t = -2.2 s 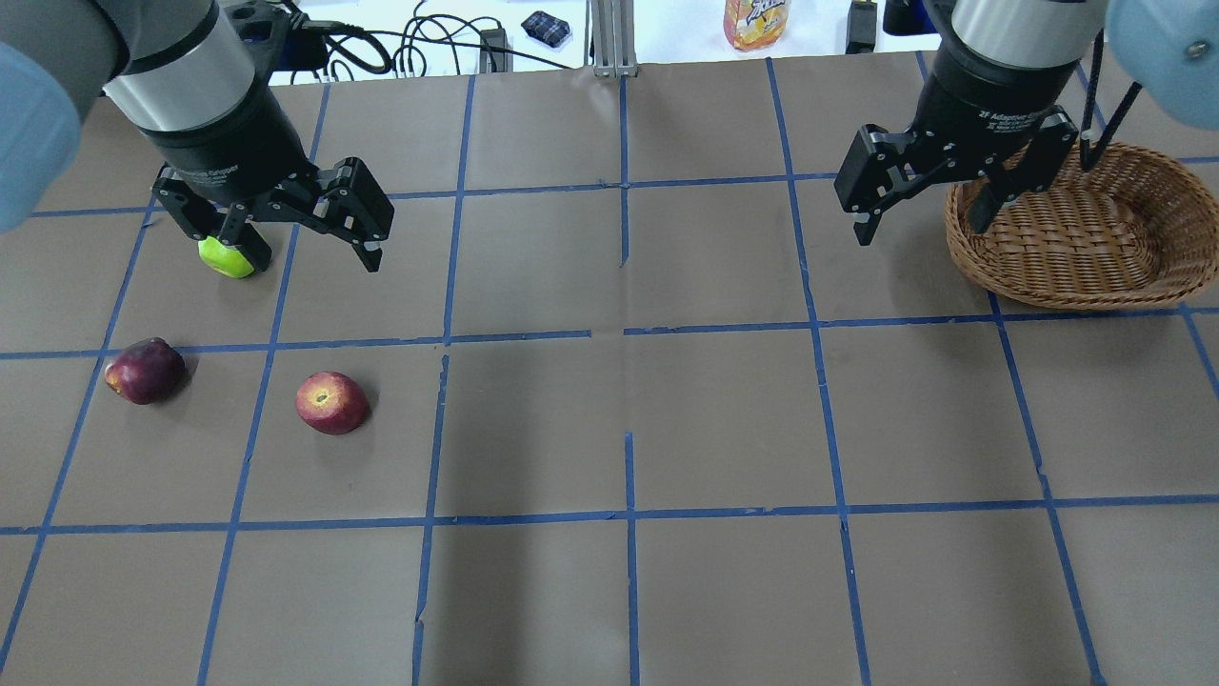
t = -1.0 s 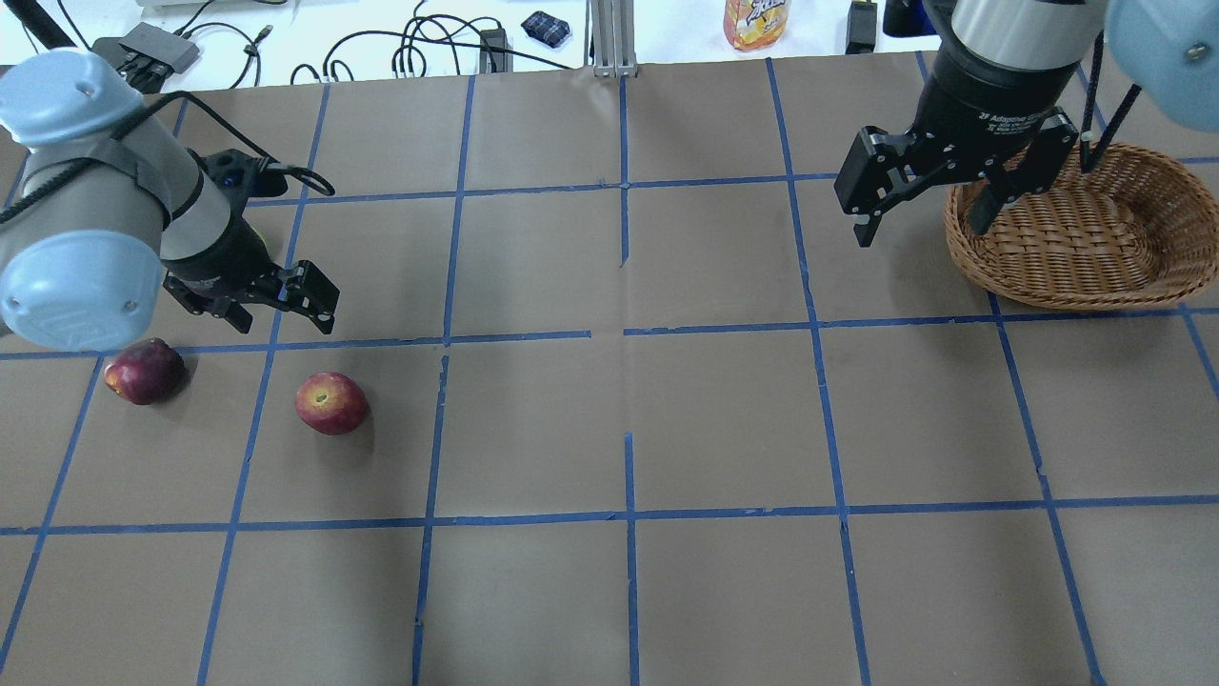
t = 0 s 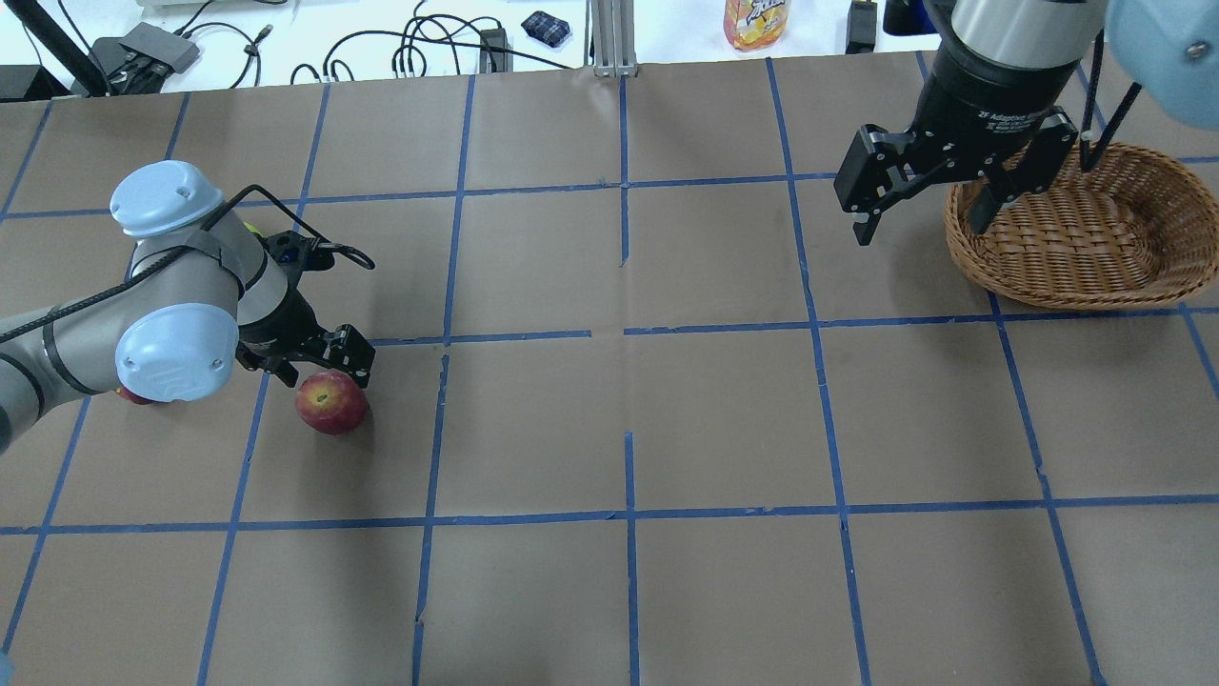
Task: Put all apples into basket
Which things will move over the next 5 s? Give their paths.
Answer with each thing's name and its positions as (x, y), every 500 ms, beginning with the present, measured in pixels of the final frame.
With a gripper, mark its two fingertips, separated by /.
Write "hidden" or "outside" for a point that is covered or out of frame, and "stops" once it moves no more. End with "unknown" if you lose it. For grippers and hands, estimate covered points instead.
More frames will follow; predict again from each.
red apple: (331, 402) (332, 402) (358, 370) (498, 329) (603, 323) (619, 319) (623, 316) (623, 316) (623, 316) (623, 316) (697, 279)
dark red apple: (147, 372) hidden (147, 372) hidden hidden hidden (147, 372) (147, 372) (146, 372) (134, 373) (249, 346)
robot's left gripper: (299, 382)/(365, 382) (308, 398)/(370, 399) (320, 375)/(373, 372) (470, 330)/(523, 315) (582, 326)/(632, 304) (559, 300)/(624, 281) (375, 242)/(446, 238) (150, 283)/(214, 295) (108, 335)/(162, 352) (117, 356)/(169, 371) (141, 351)/(187, 356)
robot's right gripper: (864, 238)/(968, 228) (870, 235)/(975, 225) (872, 239)/(976, 230) (866, 229)/(968, 220) (863, 241)/(964, 233) (853, 236)/(951, 229) (785, 228)/(873, 228) (659, 241)/(735, 252) (591, 283)/(659, 296) (588, 298)/(653, 310) (592, 309)/(654, 321)

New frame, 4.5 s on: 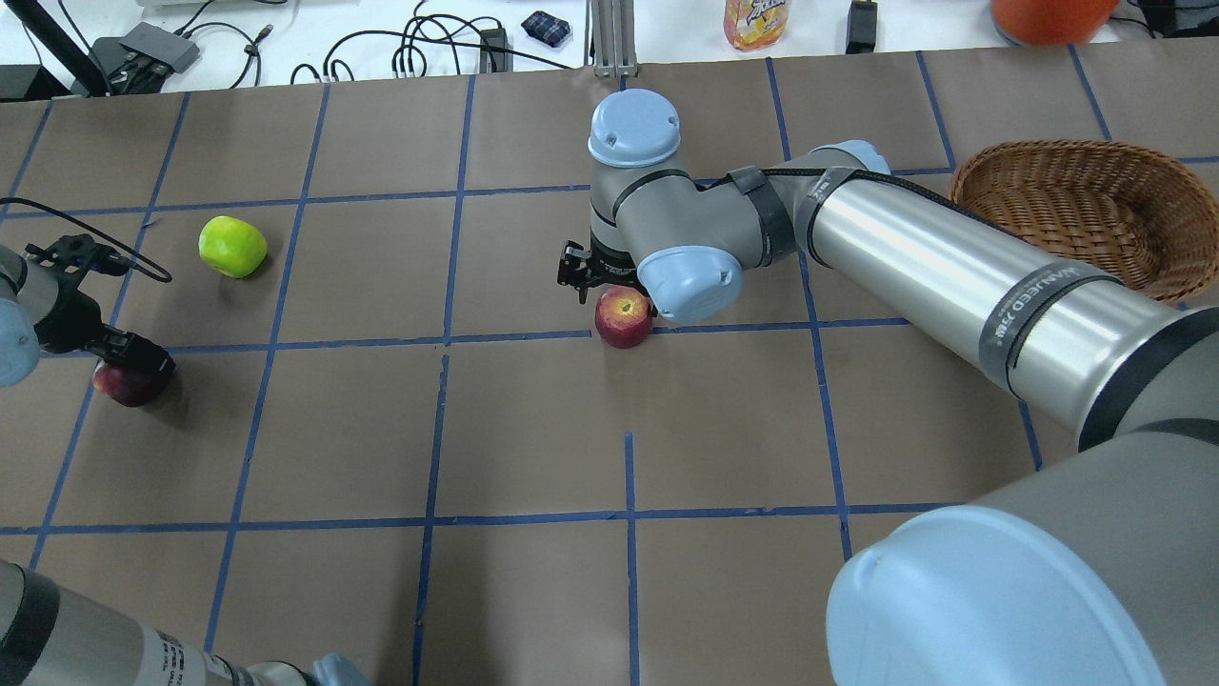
red apple: (623, 316) (699, 277) (776, 238) (902, 203) (1097, 195) (1162, 211) (1154, 228) stops
dark red apple: (133, 373) (253, 345) (373, 316) (503, 301) (610, 317) (630, 325) stops
green apple: (232, 246) hidden hidden hidden (232, 246) (232, 246) (232, 246) (232, 246) (232, 246) (232, 246) (273, 237)
robot's left gripper: (117, 356)/(169, 371) (143, 350)/(190, 355) (291, 316)/(344, 311) (494, 286)/(544, 265) (581, 323)/(633, 299) (492, 295)/(557, 266) (229, 267)/(295, 258) (135, 262)/(193, 262) (158, 253)/(214, 253) (178, 249)/(233, 246) (218, 242)/(270, 239)
robot's right gripper: (588, 298)/(654, 311) (592, 309)/(654, 321) (642, 268)/(697, 281) (878, 189)/(942, 204) (1080, 186)/(1147, 187) (1130, 211)/(1192, 207) (1119, 229)/(1179, 224) (1119, 227)/(1192, 218) (1069, 186)/(1146, 175) (814, 190)/(889, 182) (653, 256)/(725, 252)

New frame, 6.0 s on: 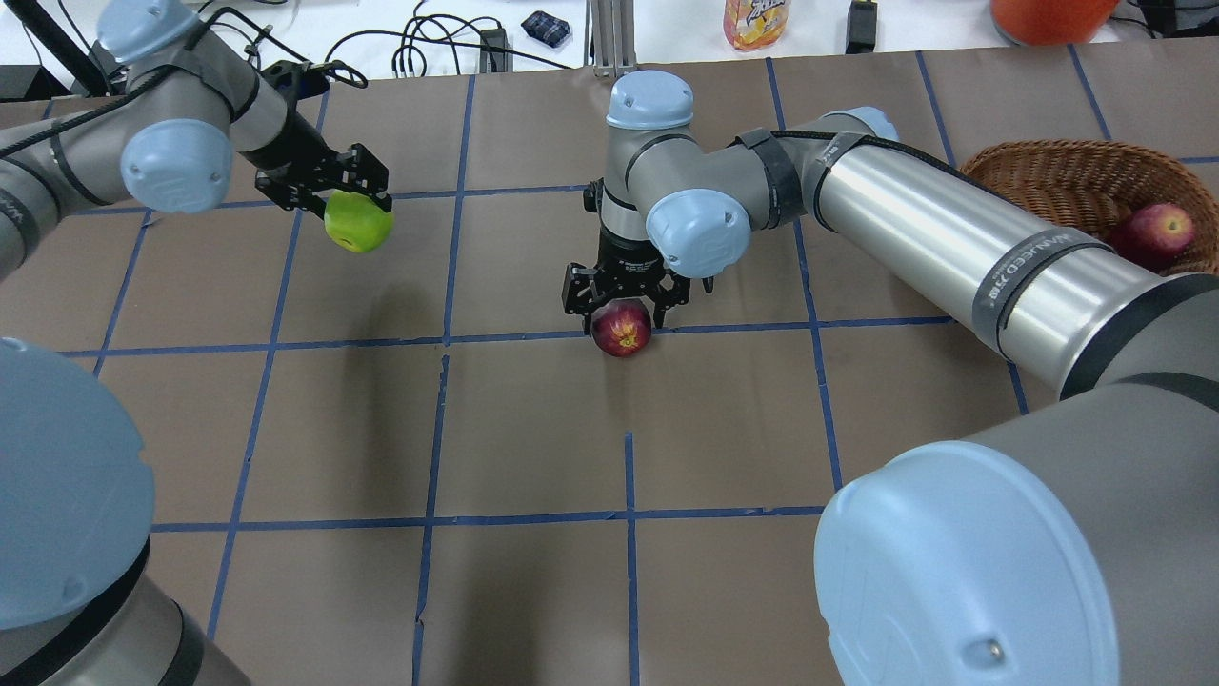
dark red apple: (621, 326) (645, 305) (817, 256) (1037, 208) (1097, 222) (1092, 242) (1077, 248) (1069, 252) hidden hidden hidden
green apple: (358, 219) (382, 233) (462, 242) (569, 259) (613, 298) (599, 314) stops
robot's left gripper: (331, 217)/(383, 206) (361, 234)/(415, 224) (396, 245)/(451, 231) (556, 253)/(612, 234) (591, 312)/(647, 291) (548, 300)/(612, 275) (480, 260)/(550, 231) (367, 247)/(456, 233) (240, 246)/(338, 242) (204, 229)/(301, 234) (191, 243)/(291, 249)
robot's right gripper: (590, 329)/(656, 324) (600, 323)/(656, 319) (772, 249)/(836, 249) (1005, 204)/(1073, 201) (1072, 232)/(1132, 225) (1066, 243)/(1129, 236) (1059, 227)/(1130, 218) (885, 195)/(962, 193) (681, 231)/(756, 240) (576, 282)/(647, 283) (551, 298)/(618, 295)

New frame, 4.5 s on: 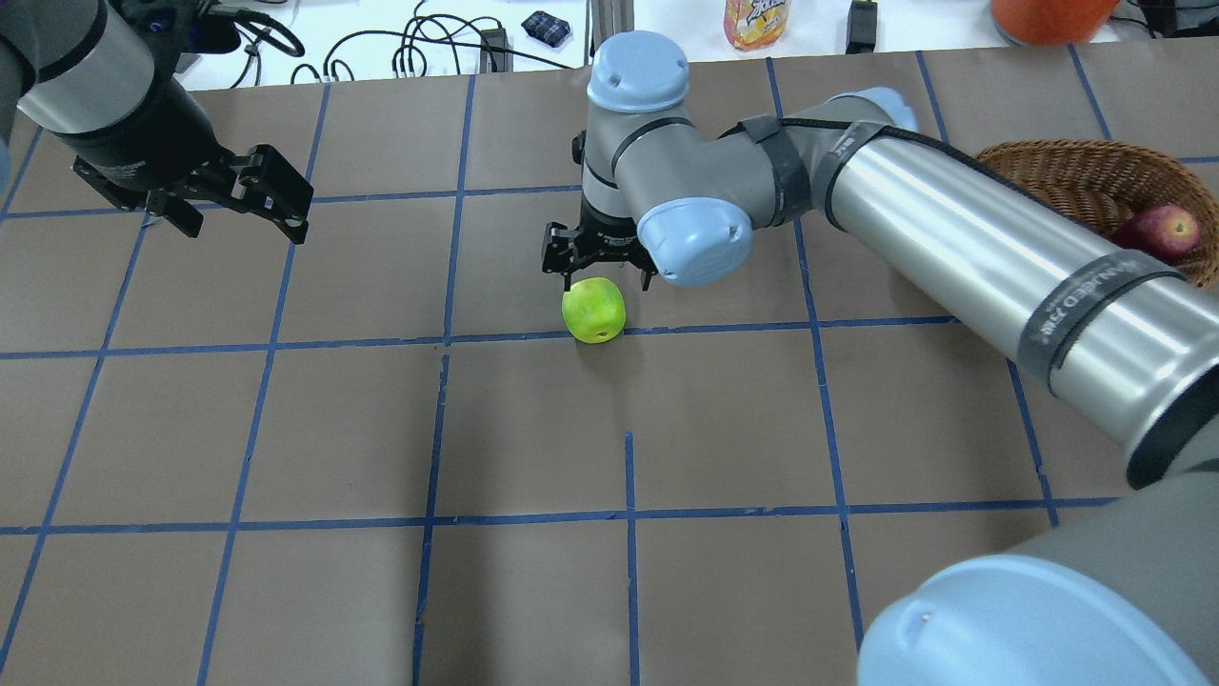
dark red apple: hidden hidden (1069, 250) (1069, 250) hidden hidden hidden (1070, 252) (1075, 251) (1098, 254) (1115, 258)
green apple: (594, 311) (594, 311) (597, 311) (604, 307) (631, 287) (752, 262) (883, 240) (1013, 218) (1021, 229) (1014, 243) (1013, 248)
robot's left gripper: (204, 229)/(301, 235) (191, 244)/(291, 250) (204, 257)/(302, 261) (206, 225)/(305, 230) (219, 197)/(318, 195) (192, 224)/(295, 223) (189, 237)/(293, 236) (252, 228)/(347, 231) (271, 235)/(364, 243) (259, 252)/(354, 262) (240, 238)/(336, 250)
robot's right gripper: (574, 283)/(644, 283) (551, 298)/(618, 295) (561, 301)/(627, 297) (570, 307)/(634, 302) (596, 285)/(656, 283) (790, 209)/(859, 215) (961, 201)/(1033, 204) (989, 210)/(1057, 210) (986, 220)/(1054, 222) (994, 209)/(1070, 210) (985, 177)/(1068, 183)

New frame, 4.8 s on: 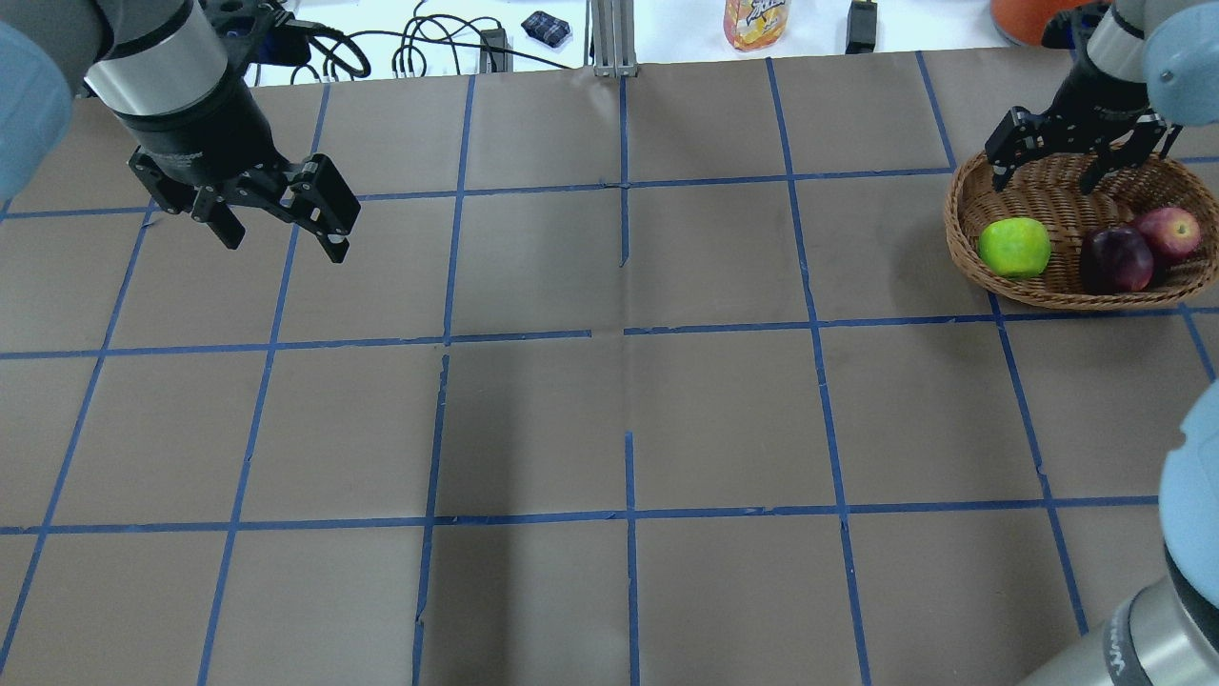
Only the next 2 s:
robot's right gripper: (999, 186)/(1080, 189) (944, 172)/(1035, 184) (853, 205)/(957, 221) (846, 229)/(954, 244) (853, 229)/(961, 247)

